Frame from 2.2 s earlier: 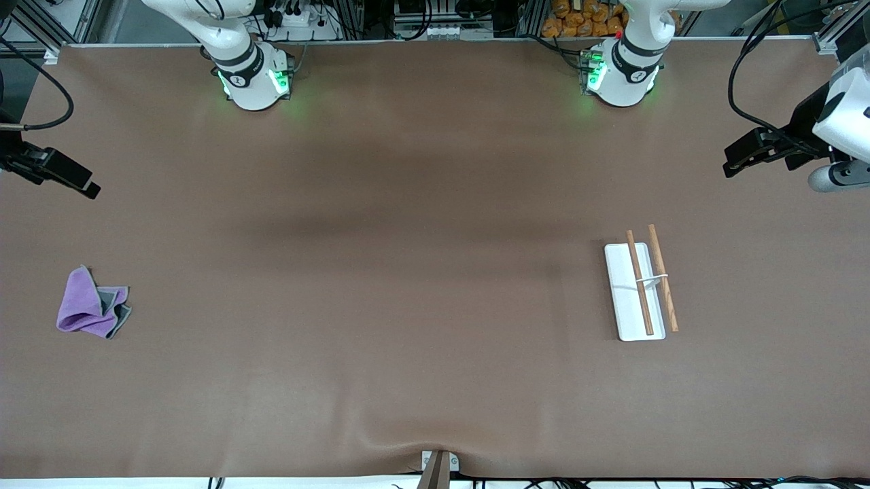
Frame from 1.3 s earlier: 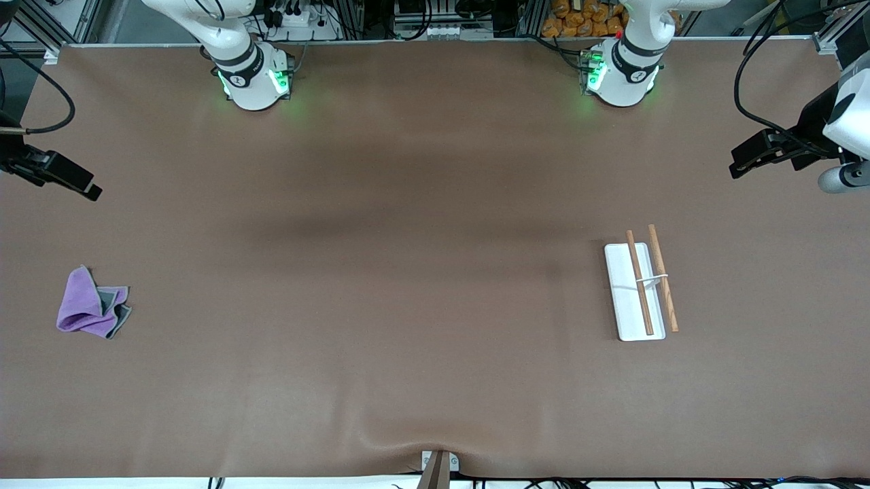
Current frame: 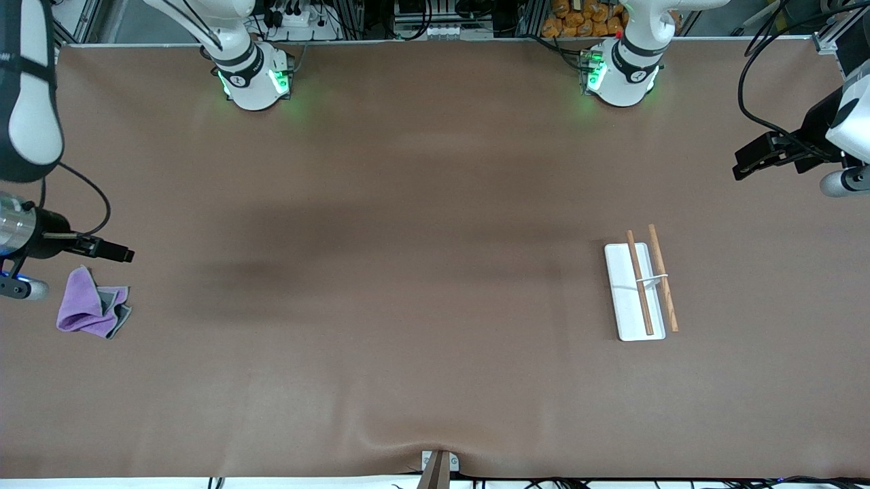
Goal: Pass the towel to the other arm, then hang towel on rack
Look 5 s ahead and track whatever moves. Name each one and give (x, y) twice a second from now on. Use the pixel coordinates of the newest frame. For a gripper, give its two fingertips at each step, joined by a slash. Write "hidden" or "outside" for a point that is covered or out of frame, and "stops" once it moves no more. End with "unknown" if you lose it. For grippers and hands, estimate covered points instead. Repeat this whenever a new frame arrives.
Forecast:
purple towel: (91, 306) (91, 306) (91, 306) (91, 306) (91, 306) (91, 306) (93, 306) (97, 306) (102, 299) (116, 254) (162, 218)
robot's right gripper: (87, 246)/(129, 256) (43, 273)/(83, 274) (48, 297)/(86, 293) (8, 323)/(54, 315) (22, 314)/(65, 304) (42, 318)/(82, 310) (65, 319)/(86, 315) (74, 320)/(76, 319) (77, 304)/(78, 304) (87, 251)/(89, 251) (134, 217)/(136, 217)

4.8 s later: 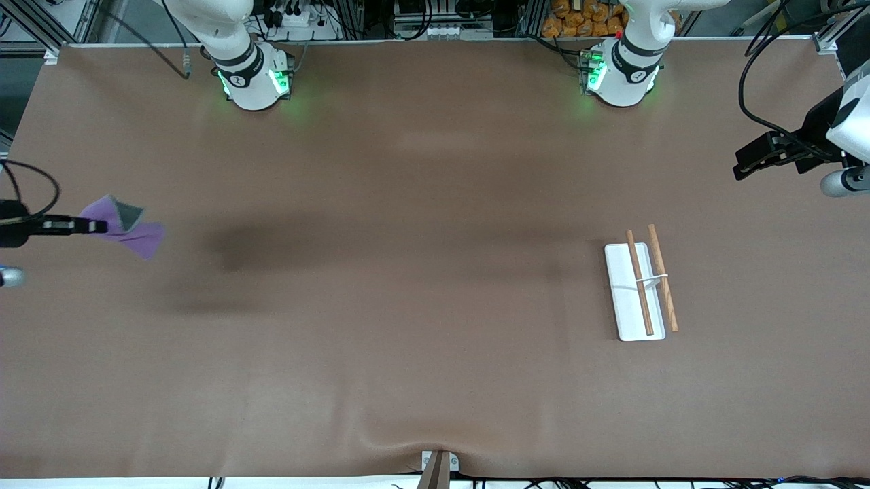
purple towel: (124, 227) (207, 207) (317, 190) (395, 213) (473, 236) (480, 247) stops
robot's left gripper: (739, 175)/(795, 168) (738, 175)/(795, 168) (739, 175)/(796, 168) (742, 174)/(799, 169) (715, 180)/(767, 173) (664, 231)/(703, 213) (595, 263)/(621, 232) (535, 270)/(550, 229) (505, 266)/(514, 228) (504, 273)/(511, 235) (503, 284)/(507, 247)
robot's right gripper: (104, 227)/(105, 227) (191, 207)/(192, 207) (305, 192)/(307, 193) (413, 217)/(414, 219) (469, 237)/(469, 239) (463, 245)/(463, 247) stops

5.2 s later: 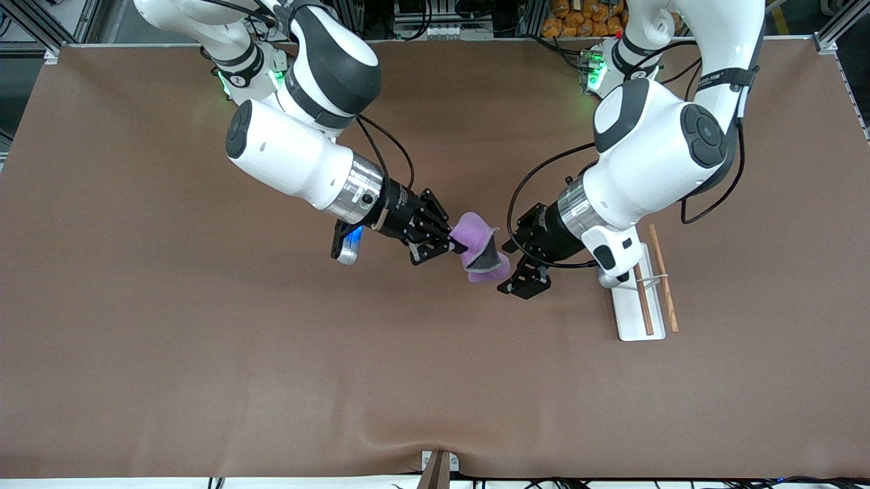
purple towel: (480, 247) (479, 250) (477, 252) (481, 264) (511, 279) (565, 275) (614, 262) (621, 267) (627, 271) (633, 277) (640, 283)
robot's left gripper: (502, 289)/(505, 251) (485, 280)/(488, 245) (484, 273)/(485, 258) (487, 269)/(487, 268) (528, 274)/(528, 272) (569, 263)/(570, 262) (628, 252)/(629, 251) (652, 254)/(653, 254) (652, 258)/(653, 258) (633, 267)/(634, 267) (648, 274)/(649, 274)
robot's right gripper: (463, 246)/(463, 248) (463, 246)/(463, 249) (463, 246)/(463, 249) (463, 246)/(463, 249) (459, 229)/(459, 265) (406, 205)/(423, 244) (306, 176)/(343, 204) (209, 197)/(259, 210) (115, 230)/(167, 236) (74, 244)/(123, 247) (91, 230)/(138, 231)

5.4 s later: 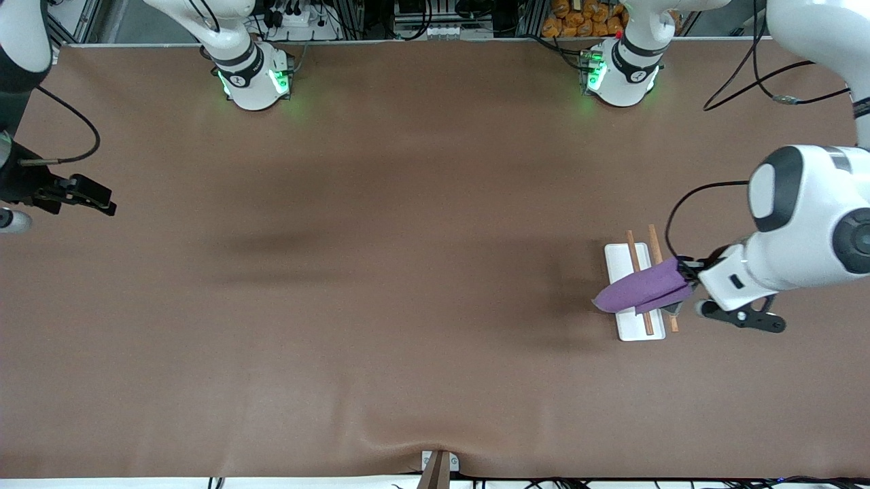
robot's left gripper: (687, 278)/(688, 278) (720, 276)/(721, 277) (710, 274)/(728, 279) (714, 271)/(758, 280) (695, 237)/(744, 235) (707, 204)/(759, 200) (719, 185)/(772, 179) (721, 181)/(775, 175) (722, 171)/(777, 166) stops
robot's right gripper: (63, 210)/(114, 211) (89, 208)/(142, 210) (64, 208)/(116, 215) (68, 208)/(121, 215) (58, 206)/(112, 213) (54, 204)/(109, 211) (54, 204)/(109, 211) (53, 203)/(108, 211) (48, 200)/(101, 209) stops

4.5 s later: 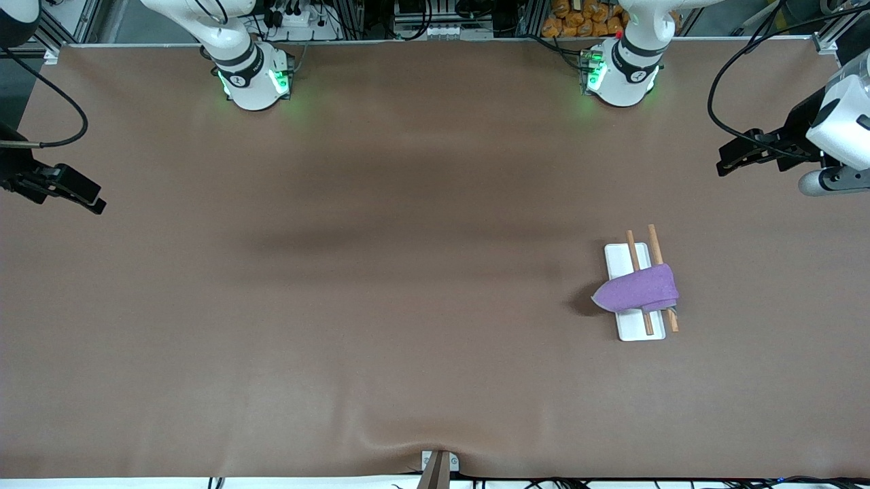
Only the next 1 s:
robot's left gripper: (721, 171)/(777, 166) (726, 172)/(783, 166) (739, 167)/(799, 163)

